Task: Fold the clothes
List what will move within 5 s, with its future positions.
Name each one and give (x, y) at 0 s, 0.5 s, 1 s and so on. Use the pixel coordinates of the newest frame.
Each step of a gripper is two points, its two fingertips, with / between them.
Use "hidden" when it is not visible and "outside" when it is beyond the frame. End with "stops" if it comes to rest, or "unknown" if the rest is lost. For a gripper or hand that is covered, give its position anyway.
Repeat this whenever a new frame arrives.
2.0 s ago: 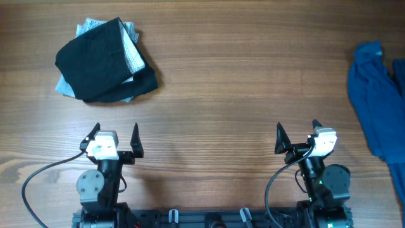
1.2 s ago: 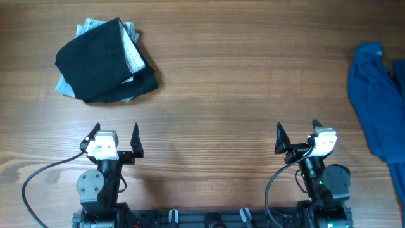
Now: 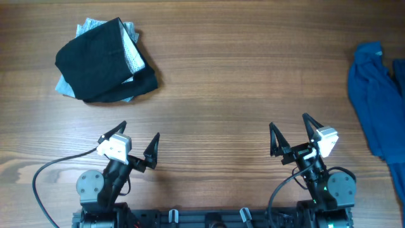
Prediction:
navy blue shorts: (401, 77) (401, 77) hidden (401, 77) (401, 77) (399, 57) (332, 75) (253, 111) (253, 111) (253, 111) (249, 111)
robot's left gripper: (127, 122)/(157, 134) (122, 109)/(152, 112) (124, 95)/(152, 90) (125, 96)/(151, 91) (126, 101)/(151, 96) (126, 102)/(152, 96) (126, 102)/(153, 98) (125, 103)/(150, 101) (161, 97)/(181, 96) (167, 95)/(188, 90) (200, 100)/(200, 100)
robot's right gripper: (272, 123)/(303, 114) (273, 86)/(304, 87) (304, 59)/(332, 70) outside outside outside (313, 34)/(313, 35) (269, 58)/(290, 62) (271, 87)/(275, 88) (253, 116)/(256, 117) (255, 118)/(257, 119)

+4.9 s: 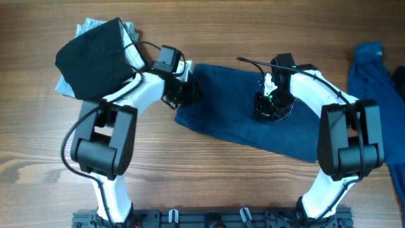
navy blue shorts: (254, 111) (227, 109) (244, 118) (248, 119) (248, 120) (212, 89) (142, 60) (110, 55) stops
robot's left gripper: (196, 98)/(202, 98) (175, 92)/(175, 92) (252, 102)/(263, 107) (219, 97)/(248, 107) (207, 106)/(231, 106) (220, 108)/(220, 109) (99, 49)/(99, 48) (63, 66)/(90, 53) (107, 81)/(146, 86) stops
robot's right gripper: (254, 118)/(257, 119) (264, 102)/(266, 102) (285, 94)/(289, 95) (292, 94)/(301, 99) (276, 105)/(283, 109) (276, 103)/(283, 106) (274, 101)/(282, 105) (271, 91)/(281, 95) (283, 102)/(316, 89) (287, 95)/(314, 98) (290, 119)/(326, 111)

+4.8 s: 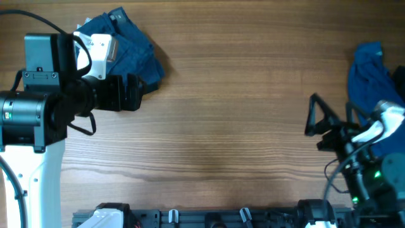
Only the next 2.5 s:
robot's left gripper: (107, 81)/(145, 86) (107, 81)/(145, 86) (107, 81)/(145, 86) (100, 91)/(139, 95) (81, 82)/(124, 88) (104, 120)/(140, 127)
robot's right gripper: (313, 96)/(347, 101) (277, 127)/(309, 118) (273, 126)/(302, 119) stops

